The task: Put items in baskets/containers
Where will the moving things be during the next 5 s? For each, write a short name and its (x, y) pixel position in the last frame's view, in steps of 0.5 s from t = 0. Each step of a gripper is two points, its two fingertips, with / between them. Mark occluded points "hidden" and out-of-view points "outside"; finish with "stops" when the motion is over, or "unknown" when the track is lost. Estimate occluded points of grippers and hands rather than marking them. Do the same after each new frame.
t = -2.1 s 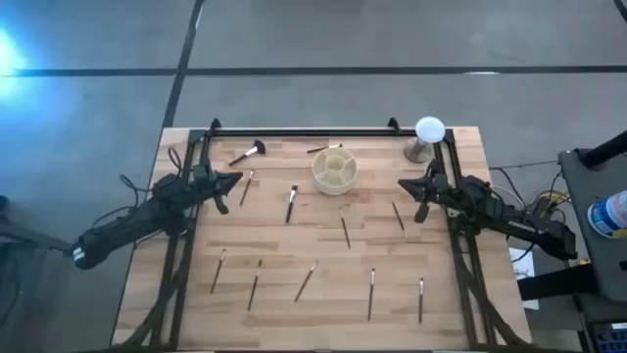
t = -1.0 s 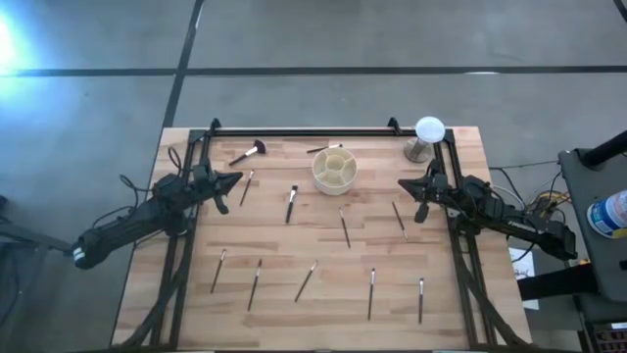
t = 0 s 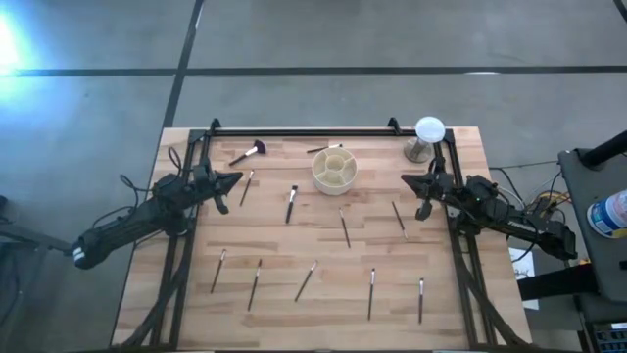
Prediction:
thin black makeup brush: (400, 221) (400, 221) (400, 221) (400, 221) (400, 220) (404, 218) (397, 212) (383, 202) (349, 192) (320, 179) (309, 181)
robot's left gripper: (243, 176)/(243, 176) (243, 175)/(243, 175) (244, 176)/(244, 176) (245, 178)/(245, 178) (247, 180)/(247, 180) (247, 180)/(247, 180) (249, 184)/(249, 184) (252, 190)/(252, 190) (259, 195)/(259, 201) (268, 193)/(269, 201) (286, 189)/(287, 196)
robot's right gripper: (402, 176)/(402, 176) (402, 171)/(402, 171) (395, 184)/(395, 184) (395, 200)/(399, 198) (390, 205)/(394, 204) (390, 207)/(392, 206) (389, 208)/(390, 208) (371, 192)/(371, 192) (340, 176)/(340, 175) (322, 165)/(322, 165) (310, 164)/(310, 164)

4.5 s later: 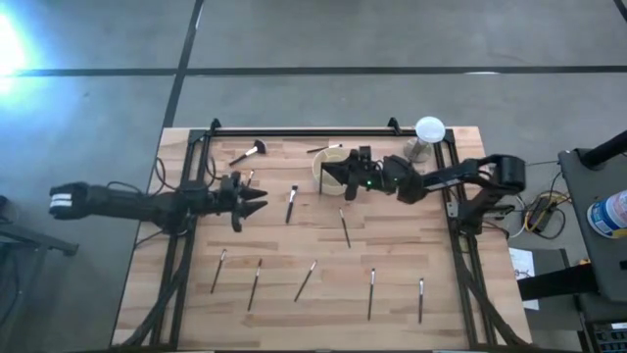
thin black makeup brush: (320, 179) (309, 181) (299, 181) (297, 181) (295, 181) (295, 190) (296, 197) (294, 197) (298, 192) (331, 173) (344, 162)
robot's left gripper: (268, 193)/(269, 201) (286, 189)/(287, 196) (300, 192)/(300, 199) (300, 194)/(300, 195) (291, 195)/(292, 195) (288, 205)/(288, 205) (293, 212)/(293, 212) (292, 213)/(292, 213) (290, 206)/(290, 207) (288, 190)/(287, 192) (285, 181)/(285, 181)
robot's right gripper: (322, 165)/(322, 165) (310, 164)/(310, 164) (307, 163)/(307, 163) (307, 164)/(307, 164) (301, 176)/(302, 172) (314, 190)/(315, 178) (305, 203)/(300, 192) (298, 200)/(295, 195) (303, 193)/(303, 192) (332, 171)/(332, 170) (351, 152)/(351, 152)

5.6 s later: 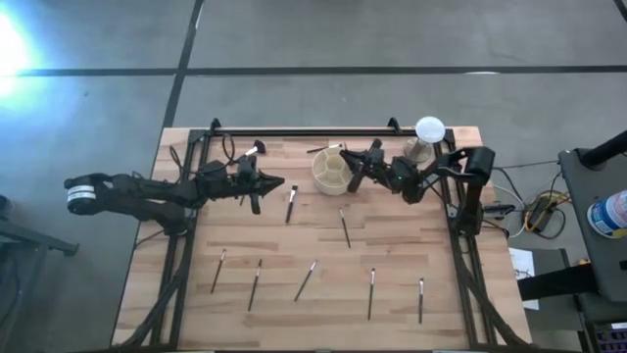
thin black makeup brush: (345, 157) (344, 157) (345, 159) (350, 162) (352, 166) (348, 172) stops
robot's left gripper: (284, 179)/(284, 179) (284, 178)/(284, 178) (282, 170)/(282, 170) (296, 161)/(296, 161) (303, 158)/(303, 158) (298, 152)/(298, 152) (301, 146)/(302, 149) (308, 149)/(310, 153) (310, 148)/(312, 151) (309, 147)/(311, 151) (304, 149)/(304, 150)
robot's right gripper: (340, 152)/(340, 152) (339, 153)/(340, 151) (340, 154)/(340, 154) (348, 152)/(349, 151) (349, 152)/(349, 151) (347, 155)/(348, 155) (352, 152)/(357, 148) (359, 150)/(365, 145) stops

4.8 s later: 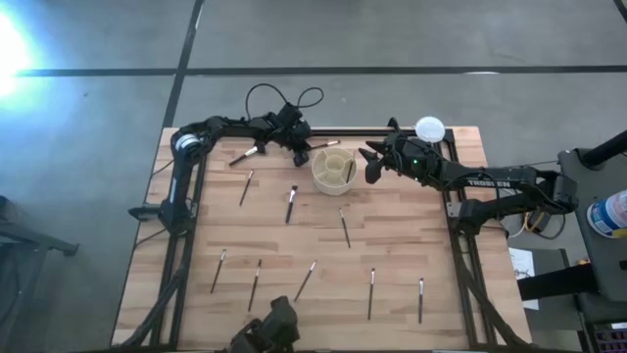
thin black makeup brush: (323, 145) (315, 141) (297, 145) (291, 147) (305, 177) (323, 223) (320, 220) (319, 220) (319, 222) stops
robot's left gripper: (307, 150)/(307, 151) (301, 145)/(301, 145) (283, 152)/(283, 153) (279, 158)/(279, 158) (295, 170)/(295, 170) (294, 180)/(294, 180) (296, 204)/(296, 206) (309, 219)/(311, 225) (311, 223)/(313, 229) (301, 229)/(301, 230) (300, 230)/(300, 230)
robot's right gripper: (359, 149)/(365, 144) (360, 149)/(365, 144) (360, 150)/(365, 145) (351, 157)/(356, 150) (322, 162)/(324, 152) (324, 180)/(327, 170) (337, 208)/(340, 197) (341, 213)/(345, 201) (342, 218)/(346, 206) (346, 218)/(349, 207) (340, 217)/(344, 210)

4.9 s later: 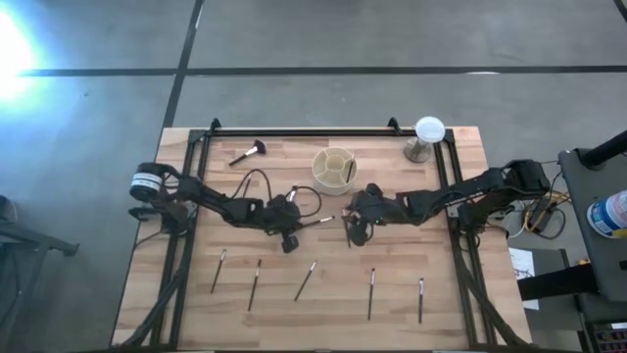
thin black makeup brush: (316, 222) (318, 240) (319, 258) (319, 256) (320, 253) (319, 249) (317, 244) (312, 240) (309, 236) (312, 241) (315, 244)
robot's left gripper: (301, 229)/(301, 229) (304, 226)/(304, 226) (305, 243)/(306, 247) (300, 252)/(300, 258) (299, 256)/(300, 261) (306, 258)/(307, 263) (304, 248)/(305, 253) (302, 242)/(303, 247) (299, 241)/(300, 246) (294, 246)/(294, 247) (300, 249)/(300, 249)
robot's right gripper: (342, 217)/(345, 210) (336, 217)/(341, 208) (335, 222)/(340, 212) (337, 229)/(341, 217) (337, 231)/(341, 219) (337, 231)/(340, 219) (337, 232)/(340, 220) (337, 234)/(341, 221) (337, 234)/(341, 221) (339, 236)/(342, 224) (335, 247)/(336, 232)

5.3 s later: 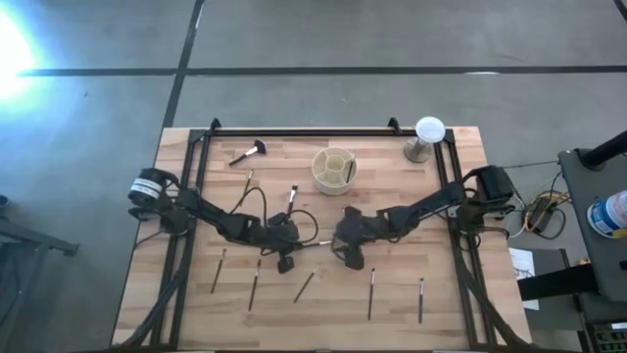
thin black makeup brush: (315, 244) (315, 245) (312, 244) (309, 242) (310, 224) (314, 197) (323, 185) (325, 185) (331, 182) (338, 178) (342, 176)
robot's left gripper: (301, 249)/(301, 249) (302, 249)/(302, 249) (306, 246)/(306, 253) (301, 244)/(302, 249) (308, 236)/(308, 236) (316, 196)/(316, 196) (325, 191)/(325, 192) (325, 191)/(325, 193) (316, 181)/(317, 187) stops
robot's right gripper: (334, 250)/(334, 237) (333, 245)/(333, 243) (328, 241)/(328, 241) (324, 239)/(324, 239) (335, 225)/(335, 221) (341, 193)/(344, 184) (328, 187)/(329, 175) (324, 179)/(324, 178) (334, 168)/(334, 168) stops

